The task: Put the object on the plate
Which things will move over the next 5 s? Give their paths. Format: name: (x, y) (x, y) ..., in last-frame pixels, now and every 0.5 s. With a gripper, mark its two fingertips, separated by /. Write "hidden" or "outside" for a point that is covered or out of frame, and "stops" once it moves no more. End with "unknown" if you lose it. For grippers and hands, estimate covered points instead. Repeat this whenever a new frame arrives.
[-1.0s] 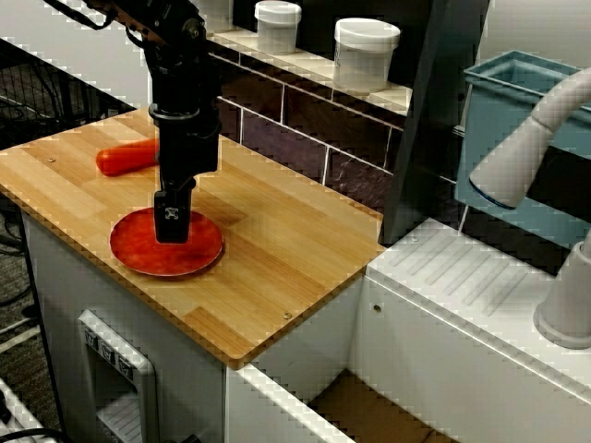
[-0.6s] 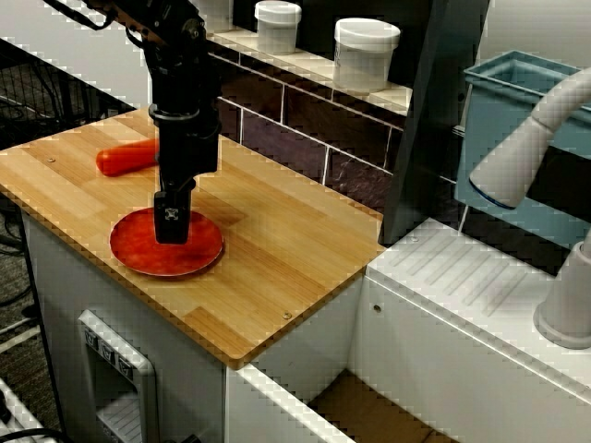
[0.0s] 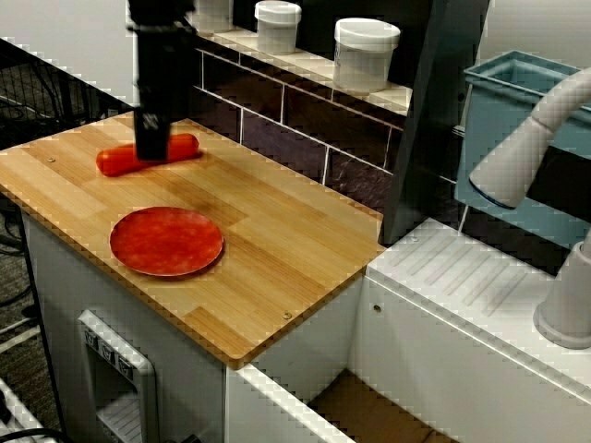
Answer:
red toy sausage: (148, 154) (148, 154) (148, 155) (150, 157) (152, 159) (149, 162) (160, 156) (171, 151) (172, 166) (162, 192) (155, 219)
black robot gripper: (151, 158)/(152, 139) (125, 133)/(101, 126) (144, 150)/(116, 143) (148, 170)/(121, 157) (147, 175)/(127, 157) (140, 176)/(123, 156) (148, 172)/(135, 152) (155, 169)/(146, 148) (155, 184)/(148, 163) (144, 210)/(141, 188) (141, 241)/(142, 217)

